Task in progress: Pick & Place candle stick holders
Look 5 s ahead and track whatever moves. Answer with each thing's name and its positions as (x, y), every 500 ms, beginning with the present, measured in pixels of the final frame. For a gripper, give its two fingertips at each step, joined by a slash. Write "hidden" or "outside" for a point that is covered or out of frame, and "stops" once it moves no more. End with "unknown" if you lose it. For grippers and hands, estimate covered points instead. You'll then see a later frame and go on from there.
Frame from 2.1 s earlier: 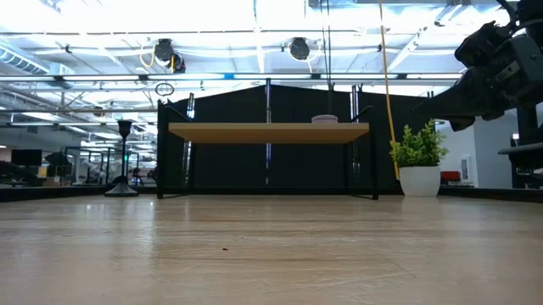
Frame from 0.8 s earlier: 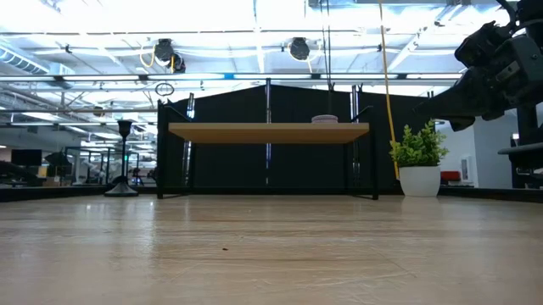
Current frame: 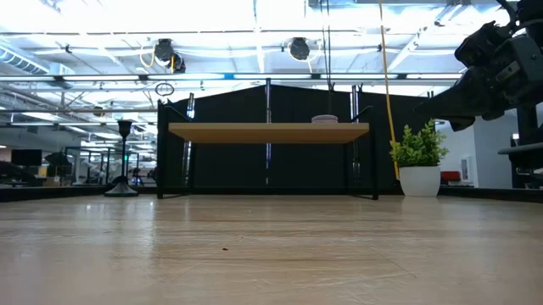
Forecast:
blue-and-white patterned candle tin: hidden hidden hidden hidden (157, 134) (179, 110) (212, 83) (228, 79) (237, 83) (245, 87) (251, 92)
robot's left gripper: outside outside outside (104, 202)/(134, 169) (159, 195)/(178, 164) (179, 166)/(189, 138) (218, 115)/(226, 99) (230, 100)/(239, 90) (230, 103)/(239, 98) (249, 99)/(259, 94) (263, 120)/(273, 116)
robot's right gripper: (414, 115)/(414, 115) (414, 115)/(414, 115) (414, 115)/(414, 115) (414, 115)/(414, 115) (414, 115)/(414, 115) (414, 115)/(414, 115) (415, 116)/(415, 116) (415, 116)/(415, 116) (413, 112)/(413, 112) (408, 93)/(408, 93) (406, 94)/(406, 94)

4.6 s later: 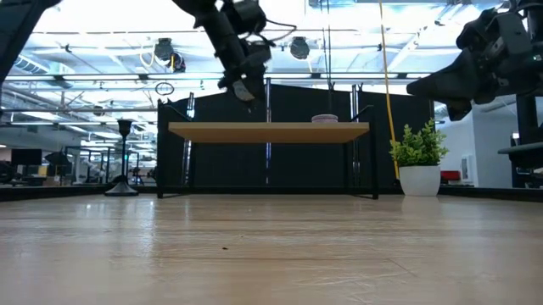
blue-and-white patterned candle tin: (248, 88) (252, 93) (257, 97) (252, 102) (244, 106) (236, 111) (235, 117) stops
robot's left gripper: (254, 108)/(263, 105) (267, 112)/(277, 108) (263, 114)/(273, 110) (247, 122)/(256, 119) (234, 127)/(244, 124) (234, 132)/(243, 129) (232, 133)/(244, 130) (235, 107)/(246, 103) (204, 102)/(214, 100) (193, 117)/(199, 117) (210, 122)/(216, 120)

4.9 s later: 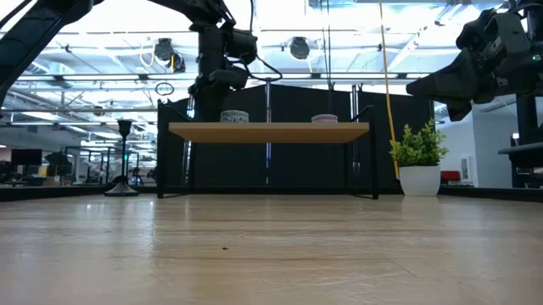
blue-and-white patterned candle tin: (234, 117) (245, 119) (249, 119) (260, 119) (276, 120) (279, 120) (284, 121) (287, 121) (288, 121) (296, 121) (297, 121)
robot's left gripper: (205, 122)/(210, 120) (233, 119)/(239, 117) (224, 120)/(229, 120) (237, 124)/(243, 124) (253, 120)/(259, 119) (250, 121)/(257, 119) (271, 116)/(278, 113) (256, 110)/(263, 109) (266, 119)/(273, 117) (274, 124)/(281, 122) (253, 100)/(260, 97)
robot's right gripper: (406, 94)/(406, 94) (406, 94)/(406, 94) (406, 94)/(406, 94) (406, 94)/(406, 94) (406, 94)/(406, 94) (406, 94)/(406, 94) (406, 93)/(406, 93) (407, 95)/(407, 95) (407, 96)/(407, 96) (407, 98)/(407, 98) (404, 82)/(404, 82)

